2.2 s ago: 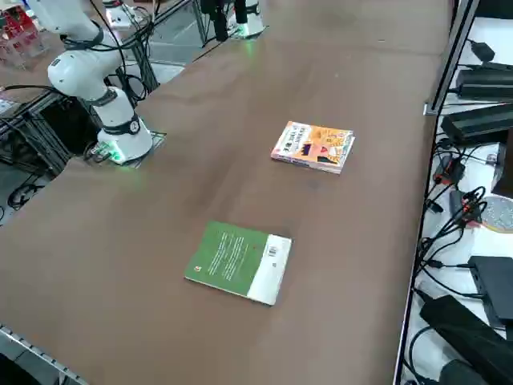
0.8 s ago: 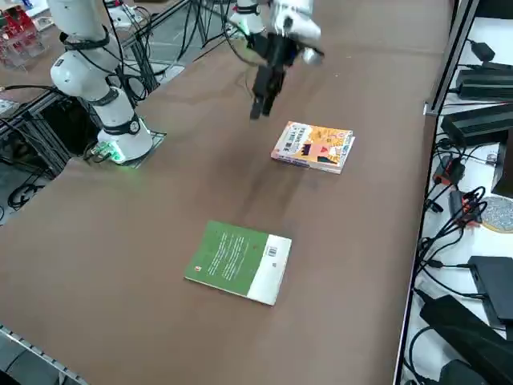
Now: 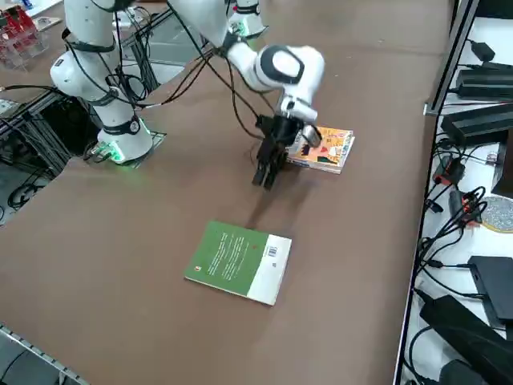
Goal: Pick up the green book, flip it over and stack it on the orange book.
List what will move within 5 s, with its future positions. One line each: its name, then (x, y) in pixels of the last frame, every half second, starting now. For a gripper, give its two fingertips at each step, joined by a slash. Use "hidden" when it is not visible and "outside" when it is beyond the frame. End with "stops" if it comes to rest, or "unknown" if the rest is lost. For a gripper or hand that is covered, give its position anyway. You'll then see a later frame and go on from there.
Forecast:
green book: (240, 261) (240, 261) (240, 261) (240, 261) (240, 261) (239, 261) (239, 261) (232, 253) (218, 237) (242, 186) (278, 125)
gripper: (256, 186)/(267, 191) (252, 217)/(261, 223) (248, 227)/(256, 232) (245, 232)/(252, 236) (243, 235)/(250, 238) (241, 239)/(247, 242) (243, 241)/(244, 242) (241, 234)/(242, 235) (223, 210)/(224, 212) (241, 154)/(242, 155) (284, 95)/(285, 94)

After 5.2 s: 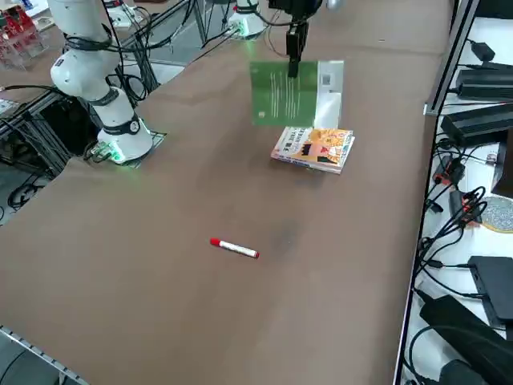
green book: (297, 94) (307, 89) (317, 84) (327, 79) (325, 91) (323, 103) (321, 109) (320, 114) (318, 120) (316, 126) (314, 130)
gripper: (293, 76)/(294, 74) (305, 58)/(306, 56) (318, 53)/(319, 50) (325, 66)/(327, 63) (326, 84)/(328, 81) (321, 96)/(322, 93) (318, 107)/(319, 104) (314, 115)/(315, 111) (312, 121)/(313, 118) (306, 130)/(307, 127) (304, 134)/(305, 131)

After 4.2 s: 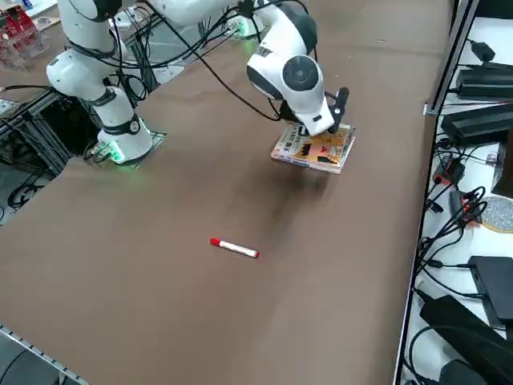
green book: (317, 124) (315, 128) (313, 132) (312, 136) (310, 138) stops
gripper: (310, 125)/(311, 122) (305, 133)/(306, 130) (304, 135)/(305, 131) (300, 144)/(301, 141) (299, 149)/(303, 137) (298, 158)/(304, 132) (306, 159)/(309, 133) (323, 138)/(322, 112) (309, 102)/(310, 79) (279, 67)/(287, 47) (253, 44)/(265, 27)

